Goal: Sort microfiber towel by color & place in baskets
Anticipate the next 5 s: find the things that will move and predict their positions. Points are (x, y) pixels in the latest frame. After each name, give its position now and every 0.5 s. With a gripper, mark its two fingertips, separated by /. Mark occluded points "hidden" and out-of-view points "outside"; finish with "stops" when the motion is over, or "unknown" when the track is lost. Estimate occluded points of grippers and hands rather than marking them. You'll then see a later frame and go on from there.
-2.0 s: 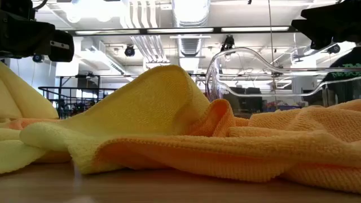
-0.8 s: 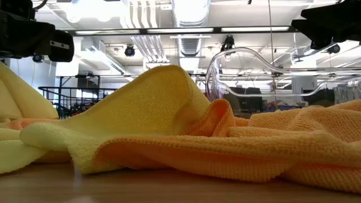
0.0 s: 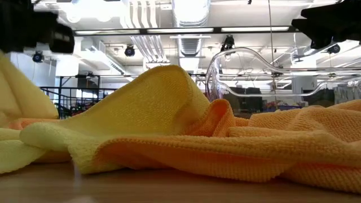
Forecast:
yellow microfiber towel: (14, 96) (17, 69) (20, 76) (19, 73) (17, 69) (17, 67) (18, 67) (19, 66) (22, 64) (26, 62) (26, 62)
robot's left gripper: (53, 10)/(53, 10) outside (70, 57)/(70, 57) (90, 32)/(90, 31) outside outside outside outside outside outside outside
robot's right gripper: (300, 19)/(291, 26) (284, 25)/(285, 37) (273, 15)/(276, 27) (270, 18)/(273, 29) (270, 18)/(273, 29) (269, 17)/(273, 28) outside outside outside outside outside/(63, 2)

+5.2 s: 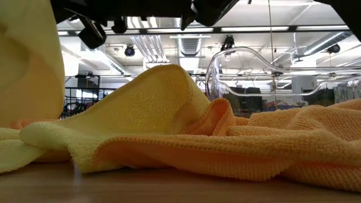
yellow microfiber towel: (25, 62) (25, 62) (21, 62) (16, 61) (14, 62) (12, 65) (9, 71) (9, 90) (32, 103) (14, 114) (14, 114)
robot's left gripper: outside outside outside outside outside outside outside outside outside outside (88, 54)/(88, 54)
robot's right gripper: outside/(65, 5) (46, 8)/(61, 18) (40, 11)/(57, 20) outside (47, 20)/(64, 27) (26, 1)/(46, 11) (9, 11)/(9, 11) (33, 51)/(33, 51) (62, 60)/(70, 60) (89, 53)/(108, 50) (182, 33)/(184, 31)

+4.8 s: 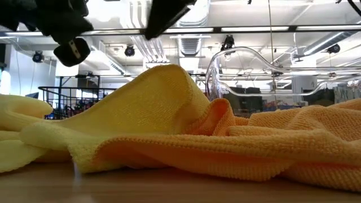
yellow microfiber towel: hidden hidden hidden hidden hidden hidden hidden hidden hidden (237, 105) (232, 27)
robot's left gripper: (90, 30)/(89, 30) (98, 64)/(98, 64) (92, 96)/(92, 95) (92, 101)/(89, 100) (105, 92)/(101, 89) (114, 54)/(109, 49) (123, 31)/(120, 27) (125, 34)/(122, 31) (128, 33)/(126, 29) (129, 31)/(127, 27) (130, 25)/(128, 21)
robot's right gripper: (150, 41)/(158, 38) (207, 36)/(208, 35) (223, 25)/(228, 32) (242, 39)/(250, 49) (247, 72)/(261, 77) (247, 105)/(260, 105) (236, 122)/(247, 121) (234, 131)/(243, 129) (239, 131)/(239, 131) (231, 70)/(231, 70) outside

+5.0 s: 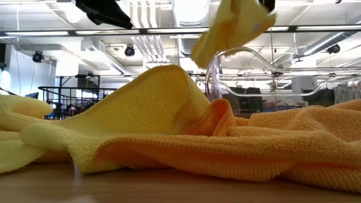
yellow microfiber towel: (232, 27) (253, 6) (284, 55) (292, 81) (294, 83) (299, 80) (298, 81) (299, 85) stops
robot's left gripper: (130, 25)/(128, 21) (127, 17)/(125, 11) (123, 13)/(120, 6) (113, 4)/outside (111, 6)/outside (114, 20)/(110, 11) (113, 24)/(111, 14) (114, 32)/(112, 23) (94, 72)/(92, 67) (109, 117)/(110, 118) (120, 118)/(126, 120)
robot's right gripper: outside outside (265, 12)/(265, 12) (281, 51)/(281, 51) (291, 47)/(290, 57) (297, 22)/(295, 44) (261, 63)/(262, 65) (253, 81)/(252, 81) (259, 95)/(259, 95) (259, 67)/(259, 67) (258, 66)/(258, 66)

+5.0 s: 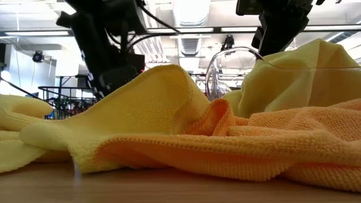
orange microfiber towel: hidden hidden hidden hidden (125, 42) (110, 70) (113, 92) (100, 103) hidden hidden hidden
robot's left gripper: (120, 118)/(126, 120) (123, 133)/(130, 139) (122, 127)/(122, 128) (125, 60)/(125, 60) (124, 9)/(124, 9) (112, 47)/(112, 47) (115, 73)/(115, 73) (104, 83)/(105, 83) (98, 84)/(103, 85) (106, 69)/(113, 67) (116, 37)/(117, 27)
robot's right gripper: (258, 66)/(258, 66) (258, 45)/(258, 45) (260, 23)/(260, 24) (254, 22)/(254, 23) (241, 25)/(241, 26) (239, 31)/(239, 31) (241, 35)/(241, 35) (240, 34)/(240, 34) (239, 33)/(239, 34) (235, 25)/(235, 25) (244, 56)/(244, 56)

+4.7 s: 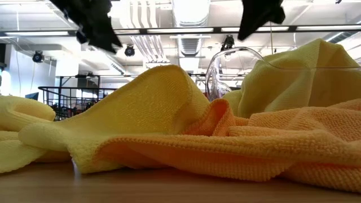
robot's left gripper: (116, 51)/(121, 46) (115, 37)/(114, 26) (118, 38)/(116, 27) (118, 39)/(116, 27) (118, 39)/(116, 27) (118, 39)/(116, 27) (119, 44)/(118, 33) (119, 44)/(118, 33) (120, 43)/(118, 32) (121, 41)/(120, 29) (122, 40)/(120, 28)
robot's right gripper: (240, 40)/(240, 40) (251, 60)/(251, 60) (292, 59)/(292, 59) (326, 47)/(330, 49) outside outside outside outside outside outside outside

